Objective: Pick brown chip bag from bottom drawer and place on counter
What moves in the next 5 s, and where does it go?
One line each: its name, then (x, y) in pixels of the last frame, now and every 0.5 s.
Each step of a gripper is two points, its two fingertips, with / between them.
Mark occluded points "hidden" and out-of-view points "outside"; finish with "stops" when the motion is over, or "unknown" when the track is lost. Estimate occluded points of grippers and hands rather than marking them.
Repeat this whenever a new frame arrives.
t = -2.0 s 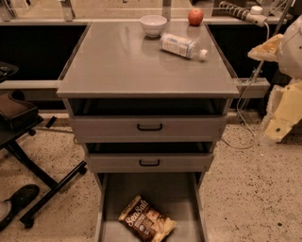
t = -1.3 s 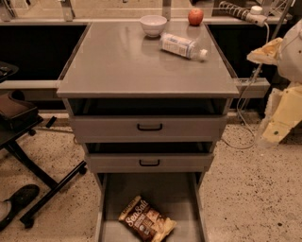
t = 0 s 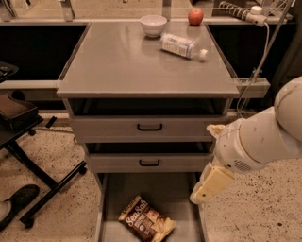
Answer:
robot gripper with yellow fingers: (193, 200)/(208, 128) (180, 209)/(196, 140) (165, 212)/(180, 151) (156, 208)/(172, 155) (153, 206)/(170, 156) (150, 203)/(167, 156) (150, 203)/(168, 163) (158, 214)/(175, 175) (161, 224)/(178, 185) (162, 226)/(179, 188) (164, 230)/(182, 196)

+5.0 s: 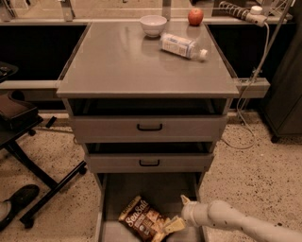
brown chip bag: (147, 220) (147, 220) (146, 220) (146, 220) (145, 219) (138, 218) (132, 216) (131, 216) (128, 214) (127, 212) (126, 212)
robot gripper with yellow fingers: (164, 230)/(182, 196) (164, 236)/(182, 203) (161, 239)/(179, 209) (158, 240)/(174, 214) (154, 240)/(169, 219) (146, 240)/(161, 214) (138, 240)/(153, 208) (136, 240)/(152, 207) (132, 237)/(148, 202) (129, 232)/(146, 196) (129, 226)/(142, 197)

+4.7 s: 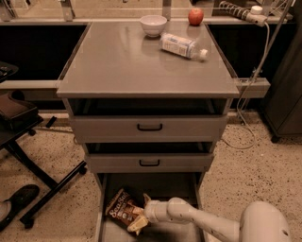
brown chip bag: (126, 212) (126, 212) (126, 211) (127, 211) (134, 202) (142, 191) (145, 188) (150, 187) (168, 180) (184, 173) (191, 168)
robot gripper with yellow fingers: (128, 230)/(145, 194) (129, 224)/(141, 199) (130, 218)/(137, 203) (133, 212)/(136, 205) (140, 200)/(143, 194) (148, 187)/(151, 182) (152, 183)/(155, 178) (158, 179)/(161, 175) (178, 171)/(180, 166) (195, 163)/(197, 159) (201, 158)/(203, 154)

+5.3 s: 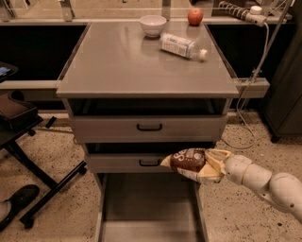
brown chip bag: (195, 165) (207, 153) (220, 141) (230, 130) (236, 121) (229, 87) (212, 57) (191, 27) (175, 21) (160, 28) (153, 39)
robot gripper with yellow fingers: (205, 154)/(208, 150) (218, 141)/(221, 136) (231, 127)/(234, 122) (242, 115)/(245, 109) (248, 106)/(251, 100) (241, 69)/(245, 62) (230, 32)/(234, 25) (212, 8)/(216, 6) (193, 2)/(197, 0) (174, 6)/(178, 0) (162, 21)/(166, 15)

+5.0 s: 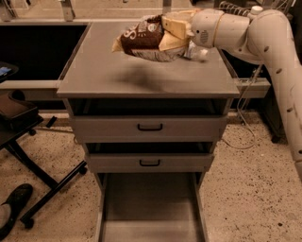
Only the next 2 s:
brown chip bag: (153, 39) (157, 54) (159, 68) stops
robot gripper with yellow fingers: (162, 21)/(166, 15) (166, 40)/(168, 34) (166, 57)/(169, 52) stops

